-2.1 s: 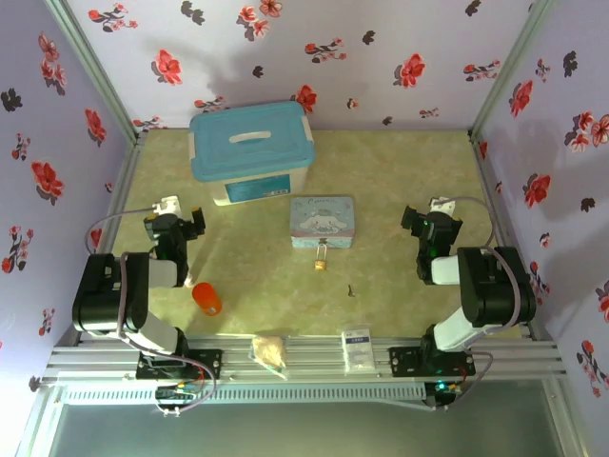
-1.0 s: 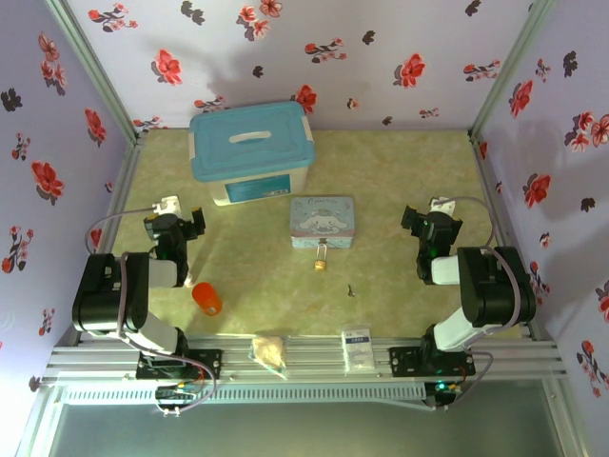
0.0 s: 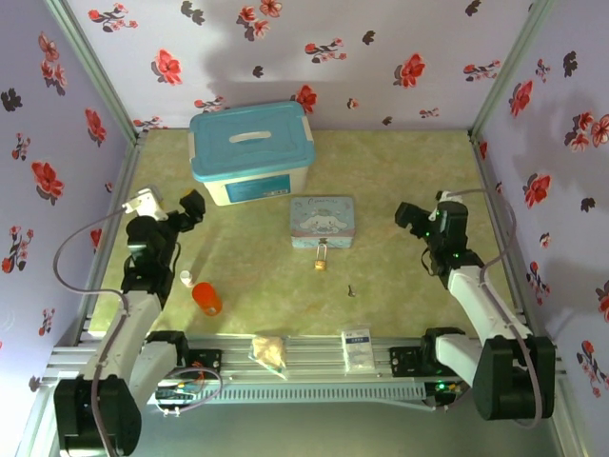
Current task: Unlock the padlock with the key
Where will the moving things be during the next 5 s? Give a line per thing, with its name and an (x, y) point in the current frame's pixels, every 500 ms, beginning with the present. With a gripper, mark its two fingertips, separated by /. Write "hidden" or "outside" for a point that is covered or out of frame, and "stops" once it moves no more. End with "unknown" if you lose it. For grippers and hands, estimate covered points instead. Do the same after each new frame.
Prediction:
small metal key: (350, 290) (350, 290) hidden hidden hidden hidden hidden hidden hidden hidden (308, 245)
robot's left gripper: (163, 201)/(193, 190) (243, 233)/(270, 232) (270, 249)/(298, 252) (271, 250)/(299, 253) (274, 249)/(301, 252) (294, 252)/(314, 257) (314, 259)/(328, 262) (324, 265)/(331, 267) (334, 270)/(334, 270) (328, 265)/(328, 265) (311, 237)/(311, 237)
robot's right gripper: (405, 207)/(435, 219) (360, 259)/(385, 262) (348, 293)/(361, 291) (348, 295)/(356, 293) (350, 289)/(350, 289) (336, 278)/(336, 278) (327, 285)/(327, 285) (328, 281)/(328, 281) (331, 279)/(331, 279) (325, 276)/(343, 265) (314, 249)/(322, 243)

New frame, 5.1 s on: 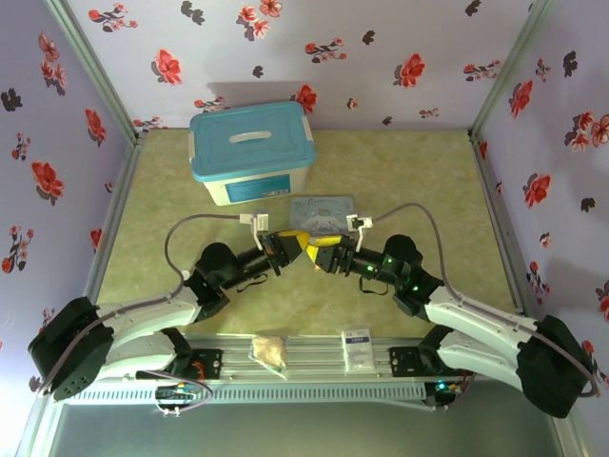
small metal key: (308, 245) (306, 242) (307, 244) (307, 248) (306, 249) (305, 247) (303, 239) (304, 240) (321, 246) (344, 253) (349, 258)
robot's left gripper: (309, 235)/(309, 235) (308, 232)/(308, 232) (304, 229)/(309, 233) (306, 237)/(308, 238) (309, 239)/(310, 240) (307, 234)/(307, 234) (305, 228)/(305, 228) (304, 230)/(304, 230) (286, 227)/(299, 228) (307, 255)/(321, 256) (315, 257)/(328, 258)
robot's right gripper: (310, 247)/(316, 242) (307, 242)/(308, 241) (307, 242)/(307, 242) (310, 250)/(310, 250) (309, 251)/(309, 251) (306, 247)/(314, 241) (304, 238)/(305, 236) (306, 239)/(306, 239) (328, 245)/(328, 245) (350, 255)/(350, 255) (353, 259)/(354, 259)

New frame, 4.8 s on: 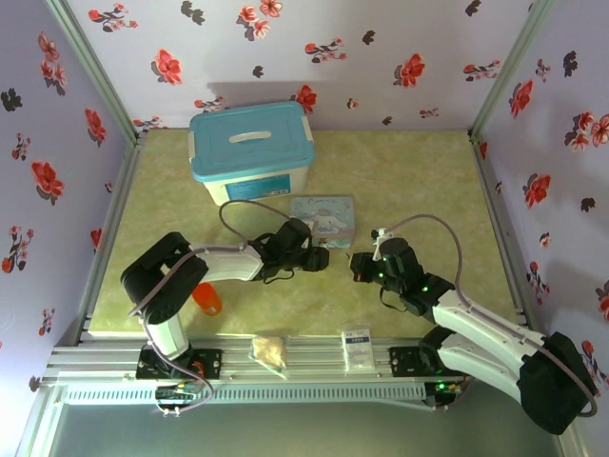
small metal key: (348, 256) (349, 261) (345, 266) (334, 271) (328, 271) (324, 270) (323, 266) (322, 262) (325, 260) (326, 264) (329, 258)
robot's left gripper: (313, 256)/(327, 258) (318, 257)/(327, 258) (321, 260)/(325, 260) (320, 258)/(323, 257) (321, 254)/(323, 253) (320, 252)/(322, 251) (320, 252)/(322, 250) (319, 248)/(320, 247) (321, 247)/(323, 246) (318, 252)/(320, 250) (309, 256)/(316, 249)
robot's right gripper: (353, 258)/(353, 258) (355, 261)/(355, 261) (351, 266)/(351, 267) (338, 272)/(338, 272) (332, 273)/(332, 273) (328, 269)/(328, 269) (326, 267)/(326, 267) (325, 263)/(325, 263) (327, 254)/(327, 254) (335, 261)/(335, 262) (337, 255)/(337, 255)

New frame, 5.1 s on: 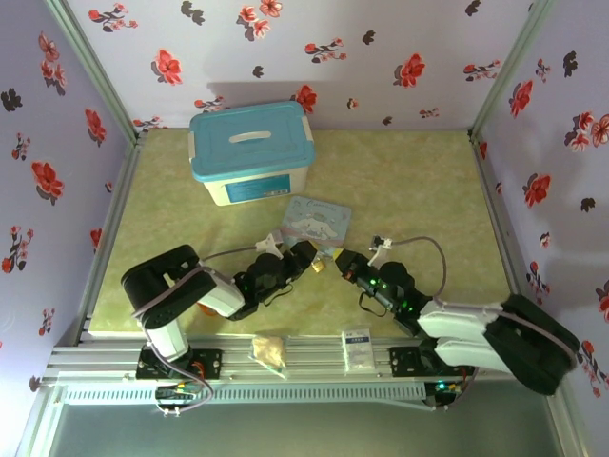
robot's left gripper: (311, 253)/(317, 246) (320, 250)/(324, 239) (323, 253)/(326, 242) (323, 253)/(326, 242) (326, 249)/(328, 240) (326, 249)/(328, 240) (333, 251)/(335, 245) (332, 248)/(333, 247) (328, 232)/(328, 232) (333, 248)/(333, 248) (332, 247)/(332, 247)
robot's right gripper: (336, 251)/(336, 251) (341, 250)/(341, 251) (333, 254)/(333, 254) (338, 249)/(338, 249) (334, 254)/(334, 254) (340, 250)/(340, 250) (334, 251)/(334, 251) (336, 251)/(337, 251) (355, 235)/(369, 236) (336, 254)/(345, 245) (328, 255)/(333, 245)

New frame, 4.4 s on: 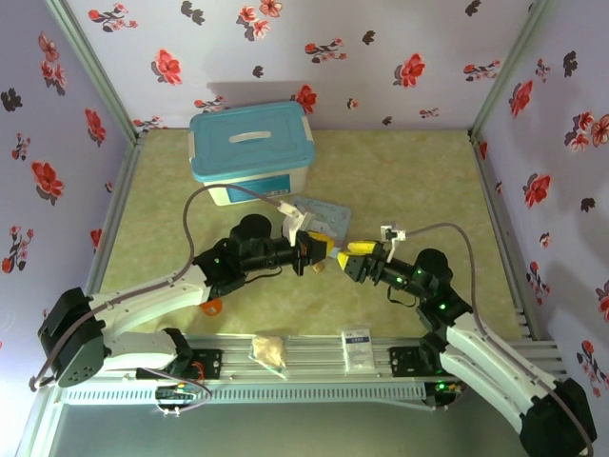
small metal key: (336, 255) (331, 252) (325, 249) (321, 253) (322, 253) (321, 249) (321, 248) (324, 251) (334, 256) (344, 262) (347, 263)
robot's left gripper: (333, 243)/(333, 243) (332, 248)/(332, 248) (329, 242)/(329, 242) (327, 233)/(327, 233) (328, 237)/(328, 237) (329, 240)/(329, 240) (328, 237)/(330, 239) (307, 224)/(321, 233) (295, 259)/(313, 258) (305, 262)/(322, 261) (324, 258)/(330, 257)
robot's right gripper: (340, 254)/(350, 245) (329, 255)/(335, 245) (327, 253)/(331, 244) (323, 261)/(327, 250) (321, 258)/(325, 247) (319, 252)/(321, 245) (319, 249)/(319, 248) (328, 256)/(328, 256) (343, 264)/(343, 264) (348, 267)/(348, 267) (352, 267)/(352, 267)

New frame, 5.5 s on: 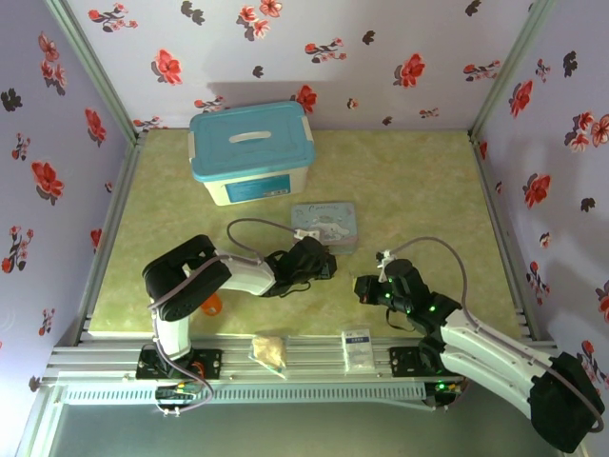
small metal key: (353, 277) (345, 274) (337, 271) (335, 271) (335, 268) (335, 267) stops
robot's left gripper: (332, 263)/(335, 262) (330, 262)/(332, 261) (331, 254)/(333, 254) (331, 251)/(332, 250) (330, 248)/(332, 247) (331, 246)/(332, 245) stops
robot's right gripper: (356, 282)/(356, 282) (345, 291)/(345, 291) (338, 277)/(339, 277) (340, 278)/(340, 278) (339, 277)/(339, 278) (339, 270)/(339, 270) stops

